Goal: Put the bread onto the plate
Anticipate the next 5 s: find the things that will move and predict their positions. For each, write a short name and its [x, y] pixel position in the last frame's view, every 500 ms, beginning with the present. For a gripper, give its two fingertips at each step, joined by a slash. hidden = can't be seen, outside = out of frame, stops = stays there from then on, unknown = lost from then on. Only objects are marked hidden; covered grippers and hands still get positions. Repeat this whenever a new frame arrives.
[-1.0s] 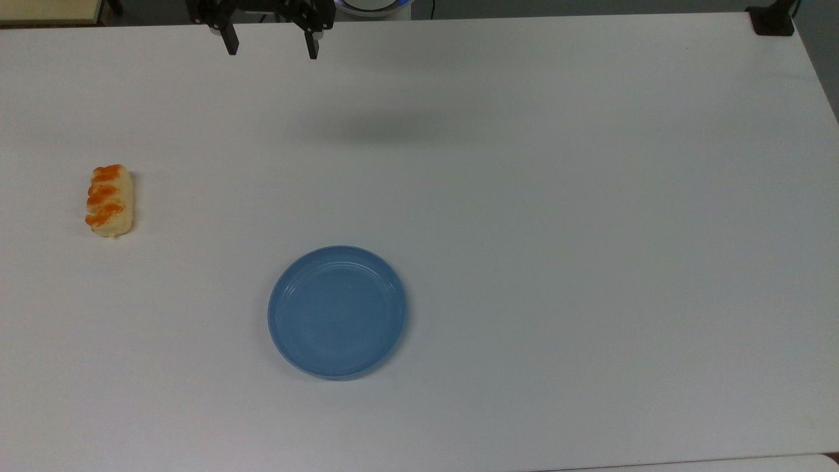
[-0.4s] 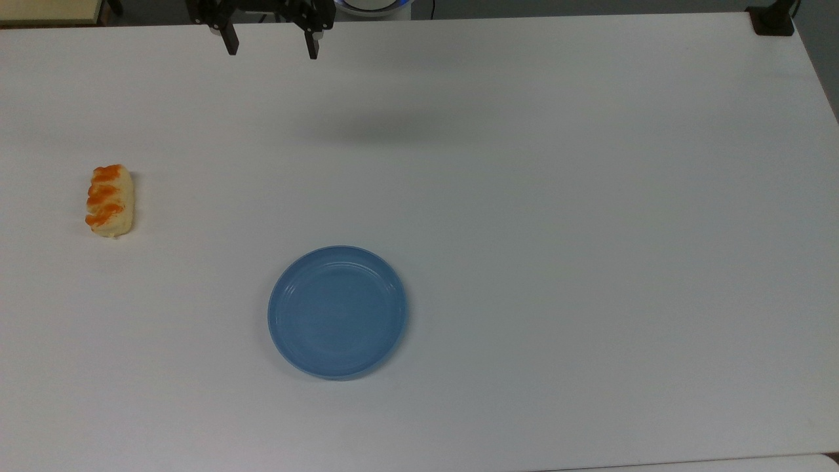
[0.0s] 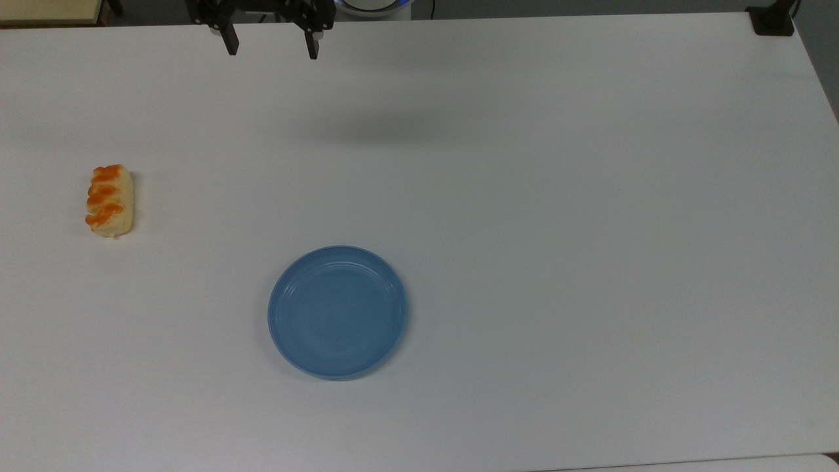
toasted bread loaf: [110, 201] [110, 201] [110, 201] [110, 201] [110, 201] [115, 205] [172, 229] [279, 265] [319, 288] [340, 300] [340, 300]
gripper: [237, 50]/[310, 53] [208, 47]/[282, 49] [81, 34]/[157, 40] [34, 118]/[102, 125] [69, 176]/[129, 182] [96, 190]/[126, 194] [158, 210]/[185, 217] [277, 249]/[306, 257] [322, 281]/[355, 287] [308, 276]/[367, 289] [236, 162]/[297, 187]

